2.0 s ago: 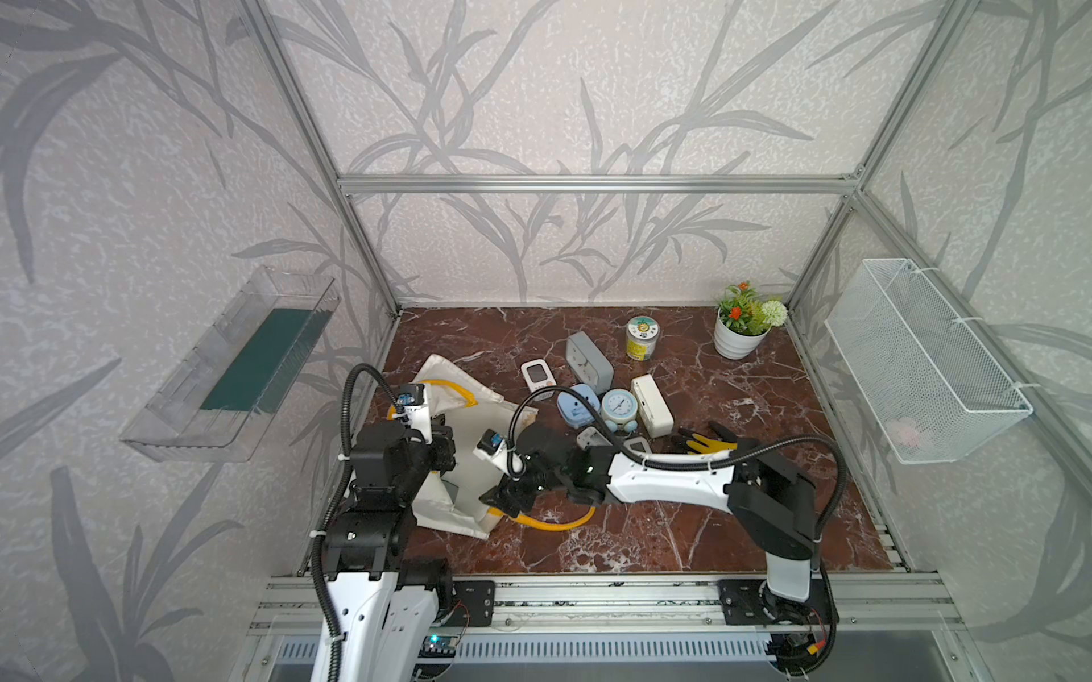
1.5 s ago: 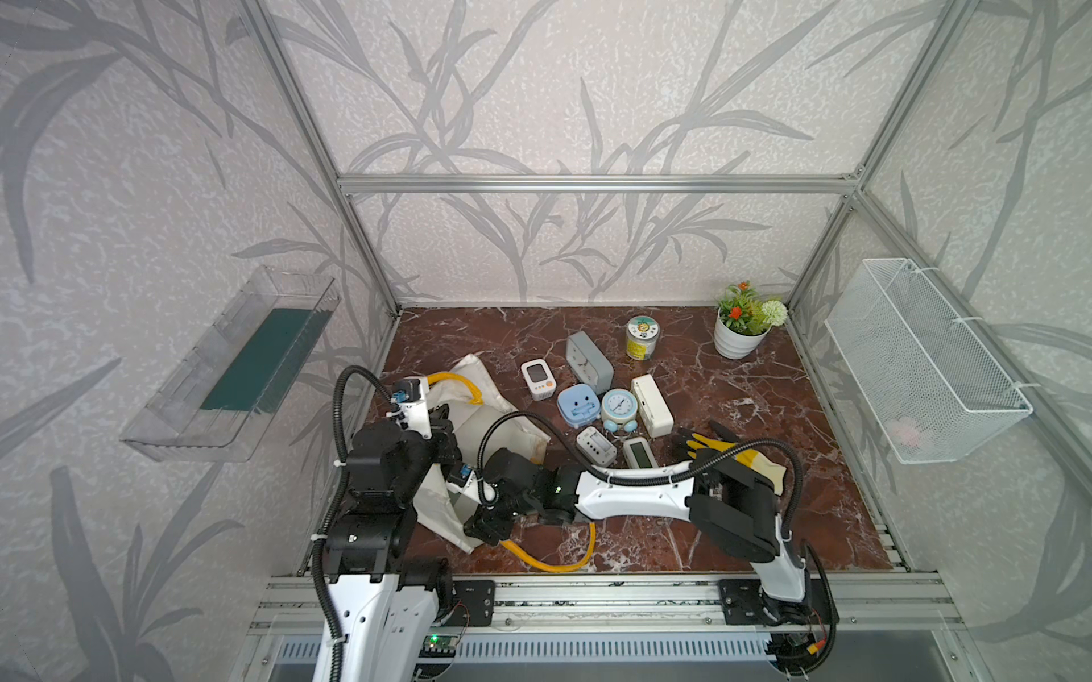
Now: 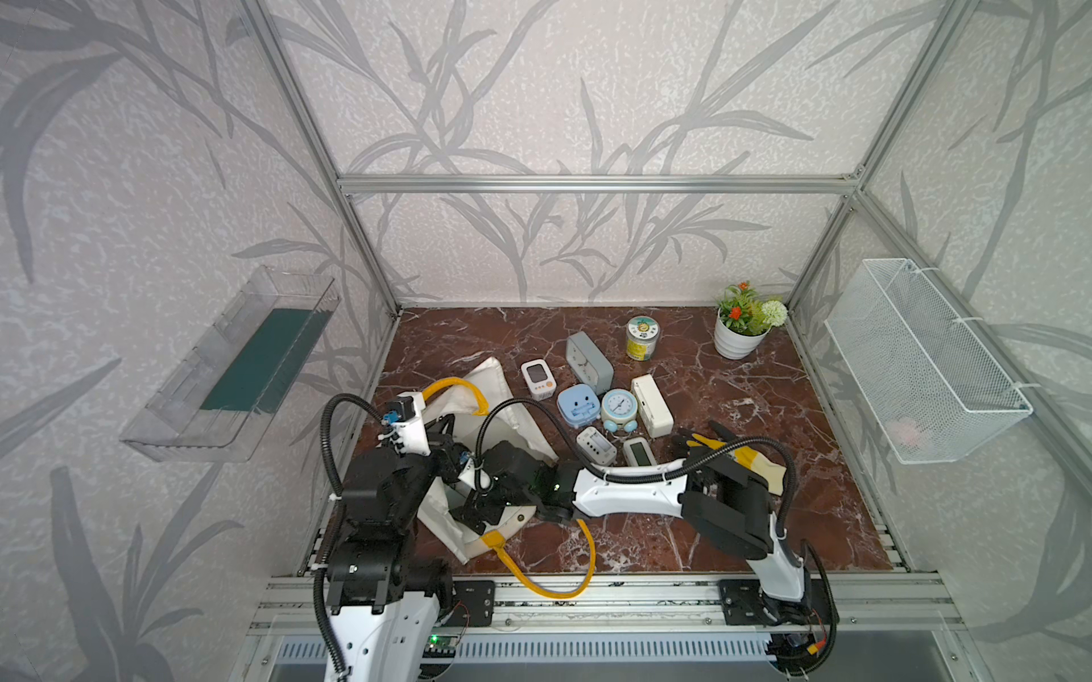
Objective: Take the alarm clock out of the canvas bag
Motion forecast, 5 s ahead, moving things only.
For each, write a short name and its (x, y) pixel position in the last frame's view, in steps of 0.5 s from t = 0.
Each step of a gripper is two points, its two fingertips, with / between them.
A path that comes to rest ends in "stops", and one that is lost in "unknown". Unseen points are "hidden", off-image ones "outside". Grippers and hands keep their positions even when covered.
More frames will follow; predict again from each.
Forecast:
gray-green rectangular alarm clock: (444, 491) (442, 492) (443, 493) (442, 492) (440, 490) (440, 488) (449, 482) (459, 476) (493, 461) (532, 436) (550, 430)
robot's right gripper: (448, 515)/(468, 472) (429, 516)/(449, 475) (445, 505)/(459, 480) (444, 504)/(459, 474) (425, 506)/(442, 469) (431, 494)/(440, 476) (453, 500)/(462, 481) (465, 493)/(472, 472) (504, 484)/(510, 463) (549, 457)/(556, 437) (577, 432)/(587, 414)

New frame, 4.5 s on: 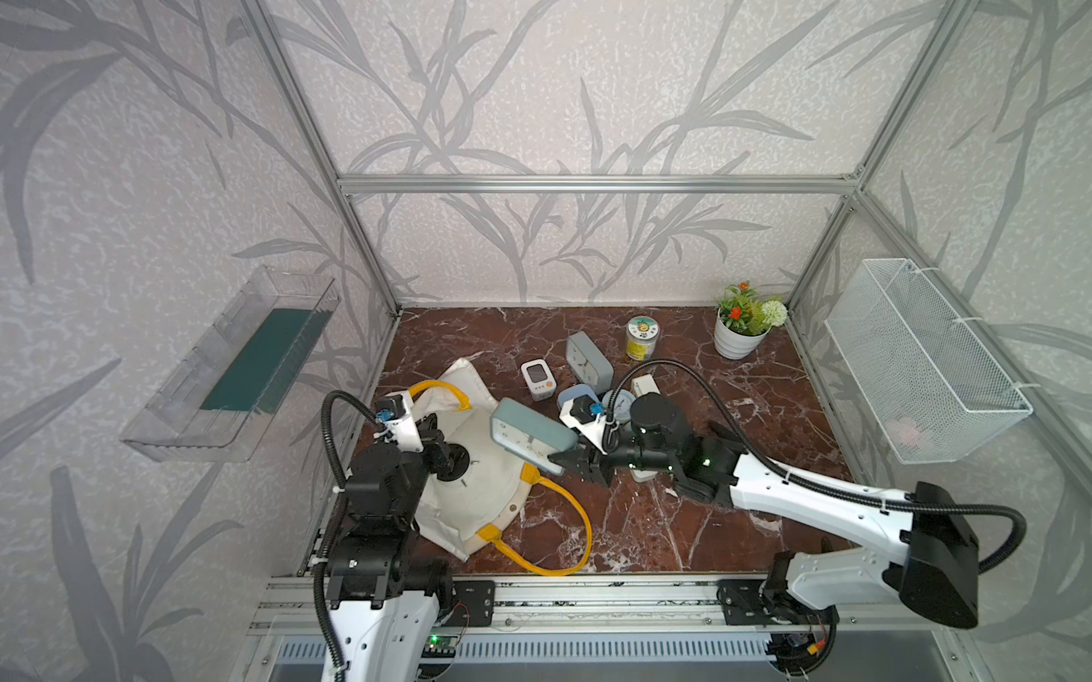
gray-green rectangular alarm clock: (532, 436) (550, 430) (563, 425) (556, 427) stops
robot's right gripper: (549, 457)/(556, 437) (577, 432)/(587, 414) (570, 444)/(581, 428) (560, 443)/(572, 430) (557, 445)/(568, 432) (553, 447)/(574, 425) (538, 451)/(561, 423) (501, 504)/(516, 466) (475, 522)/(485, 489) (464, 526)/(473, 496) (456, 505)/(467, 480)

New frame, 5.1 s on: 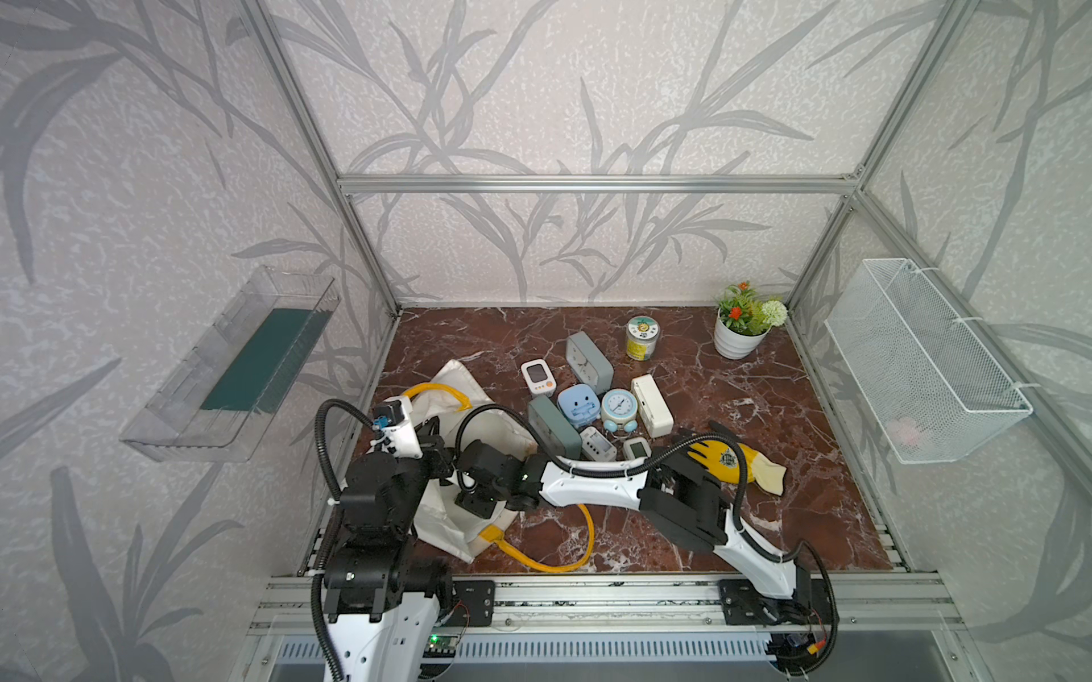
cream canvas bag with yellow handles: (466, 464) (464, 465) (463, 465) (457, 467) (457, 467) (454, 468) (446, 471) stops
round black and white alarm clock: (449, 464) (449, 465) (461, 474) (476, 479) (484, 483) (489, 484) (498, 475) (523, 473) (557, 476) (591, 479) (617, 481)
robot's left gripper: (438, 416)/(438, 416) (437, 417)/(438, 417) (435, 417)/(436, 417) (425, 418)/(426, 418) (424, 418)/(425, 418) (423, 419)/(423, 419) (417, 421)/(418, 421) stops
robot's right gripper: (456, 501)/(467, 479) (465, 489)/(469, 484) (484, 488)/(485, 487) (496, 481)/(497, 479) (505, 487)/(506, 485) (510, 488)/(510, 487) (512, 476)/(513, 475) (540, 468)/(541, 466) (601, 476)/(602, 475) (629, 484)/(630, 483) (639, 493)/(640, 493)

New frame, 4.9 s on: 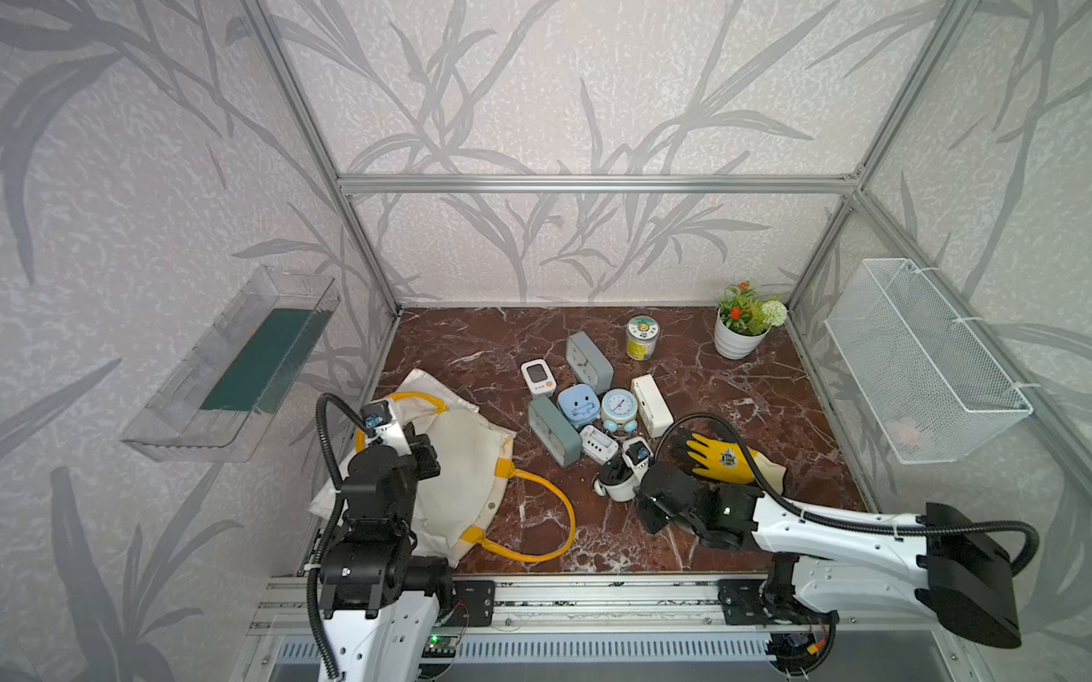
cream canvas bag with yellow handles: (442, 471) (442, 471) (447, 471) (458, 467) (467, 459) (471, 454) (471, 450) (473, 440) (472, 430) (466, 419) (460, 411)
robot's left gripper: (411, 424)/(411, 423) (412, 423)/(413, 423) (414, 422)/(414, 422) (421, 418)/(421, 418) (426, 415)/(427, 415) (431, 413)/(432, 413) (431, 414)/(431, 414) (428, 415)/(428, 415) (432, 418)/(432, 418) (440, 407)/(441, 407) (430, 402)/(453, 394)
robot's right gripper: (637, 492)/(638, 491) (640, 496)/(642, 496) (640, 501)/(649, 496) (608, 486)/(630, 470) (542, 486)/(563, 465) (518, 479)/(541, 458) (522, 462)/(523, 461) (517, 439)/(518, 438) (507, 381)/(508, 381) (502, 364)/(503, 364) (506, 345)/(518, 351)

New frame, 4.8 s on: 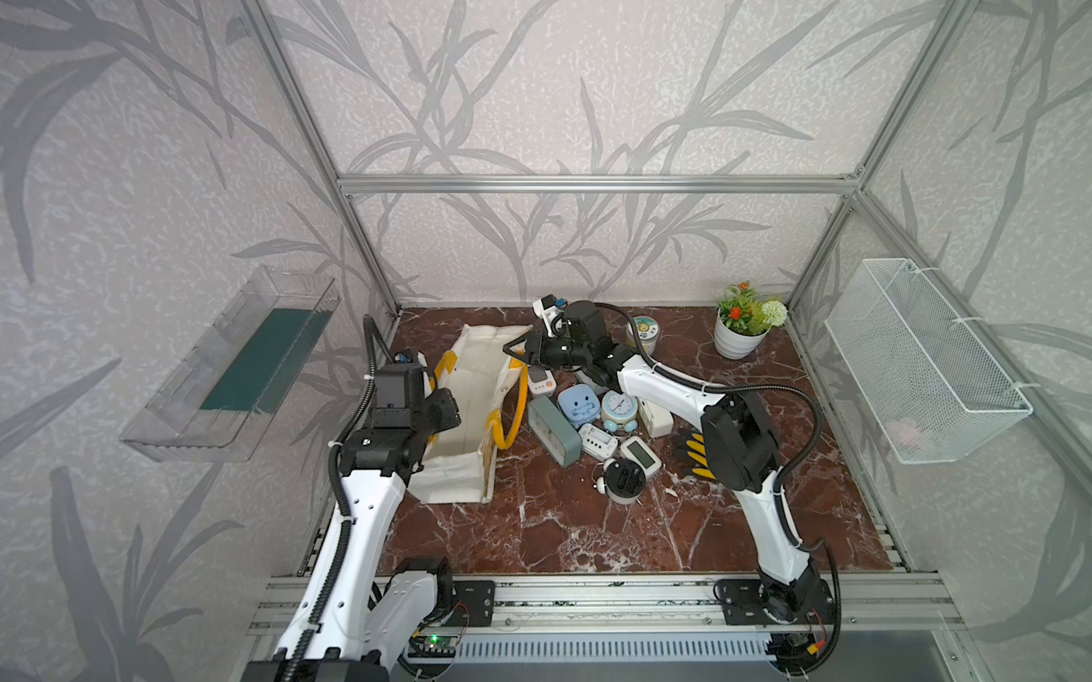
cream canvas bag with yellow handles: (464, 413) (450, 409) (448, 409) (447, 409) (452, 406) (464, 396) (480, 385) (484, 383) (494, 377) stops
robot's left gripper: (441, 401)/(447, 399) (400, 399)/(448, 381) (331, 416)/(386, 386) (303, 475)/(348, 434) (340, 472)/(382, 439) (372, 436)/(413, 413) (393, 416)/(434, 398) (400, 412)/(440, 396) (418, 405)/(458, 394) stops
robot's right gripper: (504, 348)/(512, 352) (517, 348)/(539, 354) (617, 347)/(654, 335) (704, 394)/(748, 388) (708, 410)/(750, 406) (703, 404)/(744, 401) stops

